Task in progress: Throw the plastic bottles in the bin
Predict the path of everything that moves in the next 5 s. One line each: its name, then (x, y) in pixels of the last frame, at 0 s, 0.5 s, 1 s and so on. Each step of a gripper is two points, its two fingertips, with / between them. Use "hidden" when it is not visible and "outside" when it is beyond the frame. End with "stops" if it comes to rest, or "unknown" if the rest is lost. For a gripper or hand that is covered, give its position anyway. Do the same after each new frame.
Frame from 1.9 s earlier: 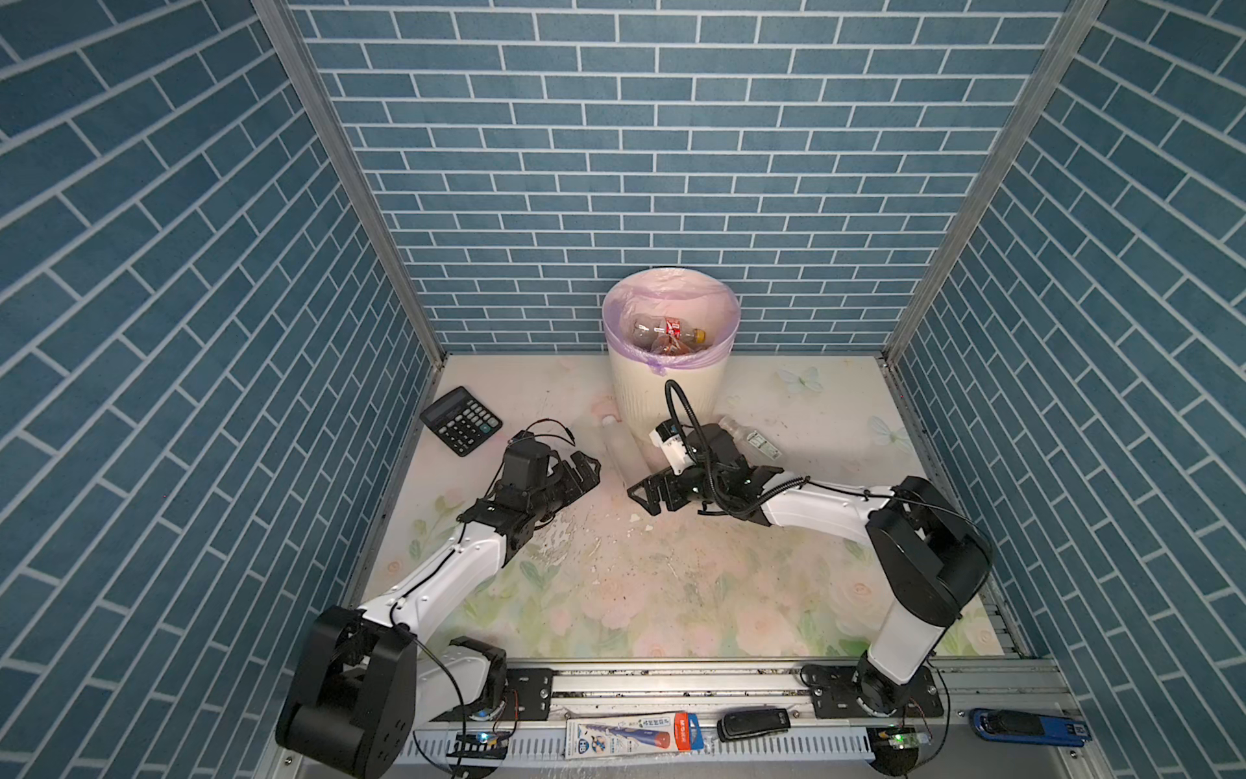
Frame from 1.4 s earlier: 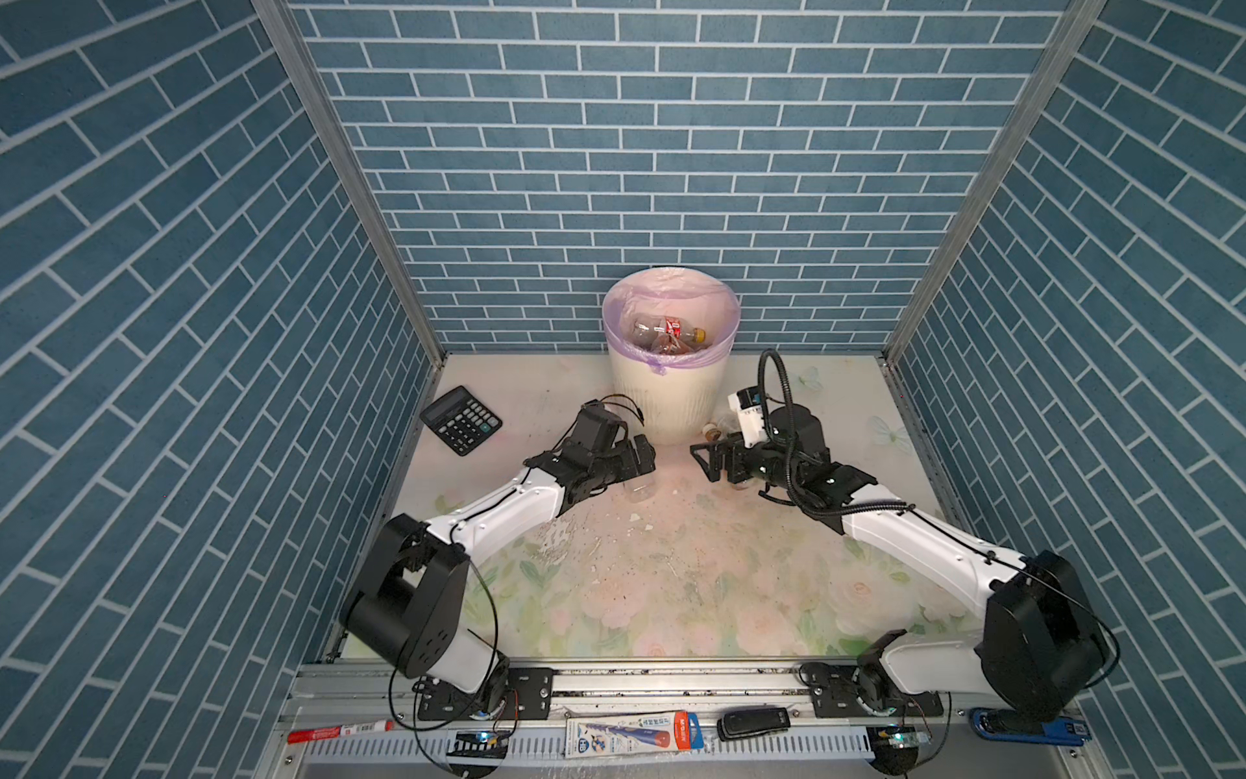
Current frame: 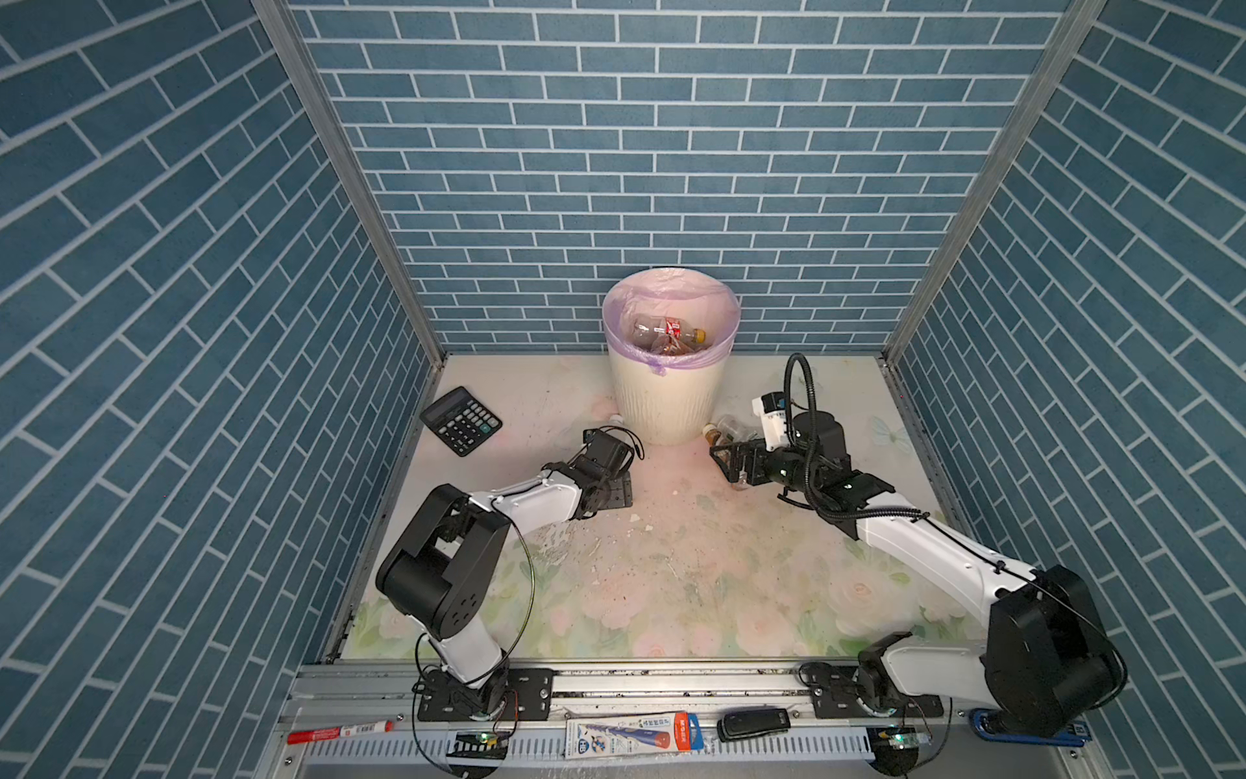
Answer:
large clear bottle with yellow label: (613, 464) (611, 456) (619, 444) (667, 453) (715, 458) (735, 454) (741, 435) (752, 393) (831, 298) (772, 298) (679, 334)
robot's left gripper: (584, 494)/(623, 490) (597, 484)/(621, 482) (605, 483)/(629, 480) (643, 491)/(666, 495) (696, 482)/(718, 492) (705, 476)/(728, 487) (706, 470)/(729, 481) (690, 434)/(734, 453) (631, 362)/(680, 370) (607, 357)/(654, 360) (606, 371)/(651, 372)
robot's right gripper: (712, 450)/(748, 444) (711, 451)/(747, 445) (704, 432)/(739, 433) (702, 418)/(733, 429) (734, 401)/(758, 417) (753, 394)/(764, 405) (751, 395)/(757, 403) (765, 360)/(772, 369) (873, 239)/(880, 250) (844, 196)/(850, 206) (733, 236)/(760, 263)

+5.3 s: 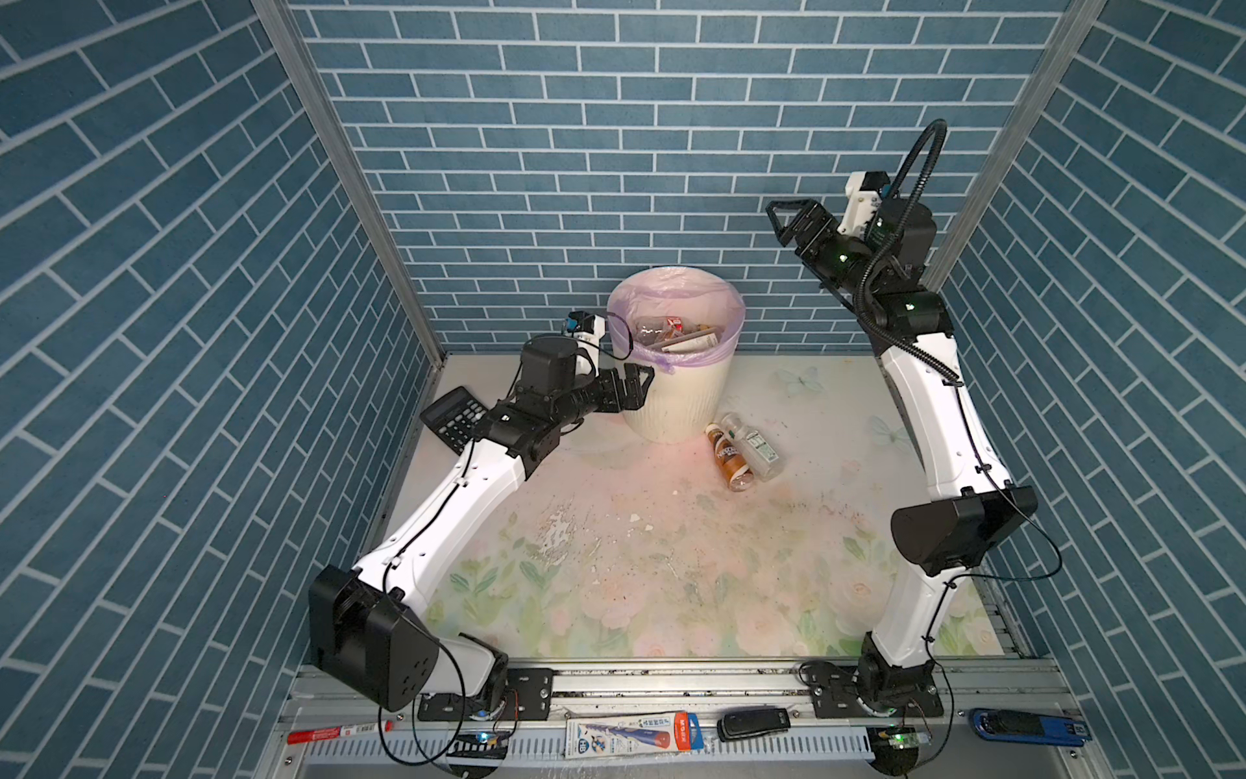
brown drink bottle: (730, 458) (730, 458) (730, 458) (730, 458) hidden hidden hidden (746, 438) (758, 440) (769, 407) (823, 298)
robot's left gripper: (607, 373)/(652, 372) (644, 393)/(691, 399) (669, 453)/(716, 453) (691, 472)/(736, 464) (704, 475)/(746, 468) (707, 479)/(737, 477) (695, 486)/(721, 486) (720, 466)/(745, 471) (738, 467)/(762, 475) (735, 447)/(778, 463) (676, 359)/(729, 374)
robot's right gripper: (770, 207)/(797, 234) (806, 280)/(834, 309) (798, 375)/(828, 402) (790, 411)/(820, 438) (792, 410)/(822, 436) (792, 407)/(821, 433) (790, 407)/(817, 433) (785, 399)/(804, 425) (769, 399)/(781, 419) (769, 392)/(775, 402) (839, 253)/(847, 264)

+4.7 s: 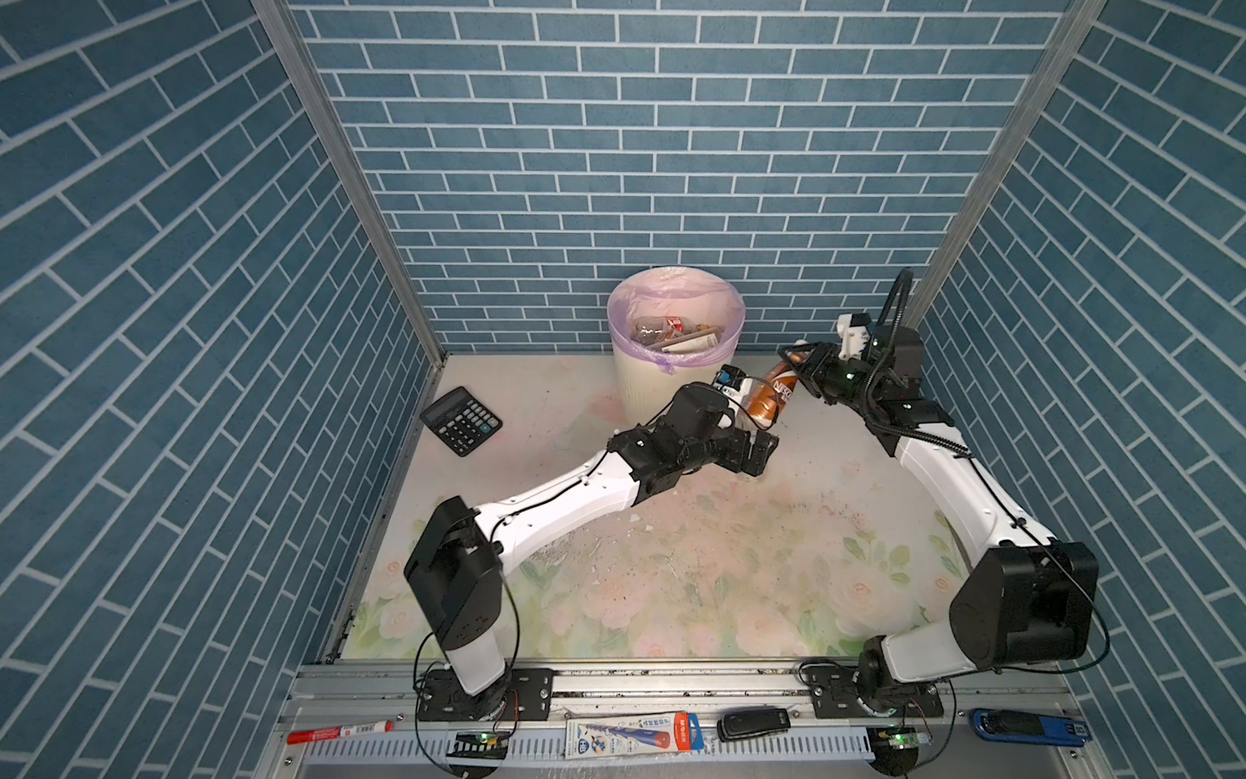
brown drink bottle: (773, 391) (817, 265) (760, 249) (679, 305) (669, 315) stops
small clear bottle with pale label: hidden (751, 446) (751, 446) (751, 446) (751, 446) hidden hidden hidden hidden (782, 418) (785, 415)
robot's left gripper: (730, 423)/(776, 442) (634, 343)/(687, 351) (620, 360)/(670, 365) (626, 370)/(674, 373) (636, 374)/(683, 378) (727, 442)/(775, 454) (729, 457)/(774, 467) (738, 462)/(764, 468) (744, 463)/(770, 470) (772, 452)/(797, 462) (762, 439)/(804, 459)
robot's right gripper: (782, 351)/(788, 361) (883, 185)/(892, 197) (715, 235)/(734, 251) (747, 196)/(775, 220) (757, 240)/(790, 262) (840, 333)/(874, 361) (830, 398)/(858, 430) (827, 400)/(854, 431) (820, 399)/(842, 429) (790, 405)/(808, 430) (792, 378)/(800, 389)

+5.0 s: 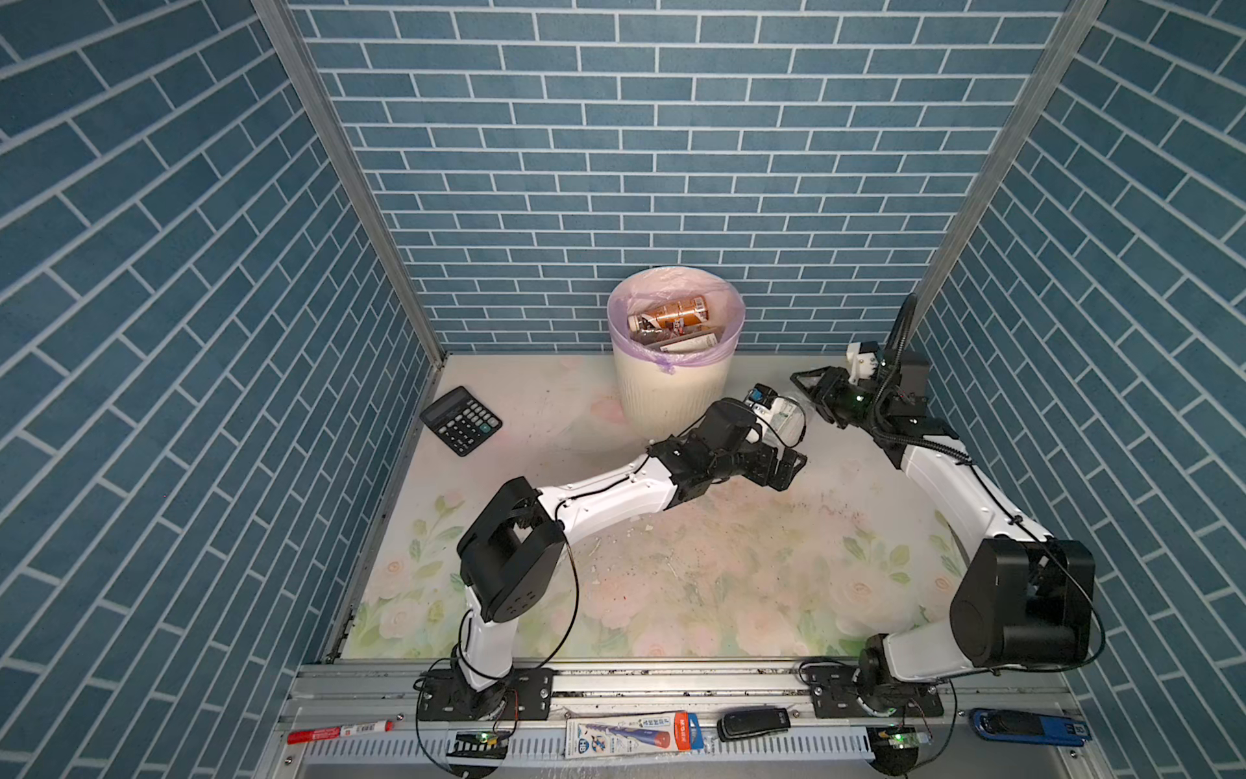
small clear bottle with pale label: (785, 415) (785, 288) (707, 271) (652, 313) (639, 327) stops
robot's left gripper: (762, 439)/(804, 459) (665, 350)/(717, 363) (607, 368)/(657, 372) (606, 377)/(655, 379) (558, 372)/(611, 368) (467, 431)/(518, 418) (446, 450)/(495, 438) (457, 469)/(505, 457) (470, 464)/(519, 457) stops
robot's right gripper: (792, 378)/(800, 389) (806, 229)/(814, 240) (716, 214)/(728, 227) (690, 236)/(717, 258) (734, 251)/(768, 271) (837, 362)/(882, 384) (859, 428)/(911, 441) (843, 450)/(895, 459) (834, 465)/(886, 473) stops

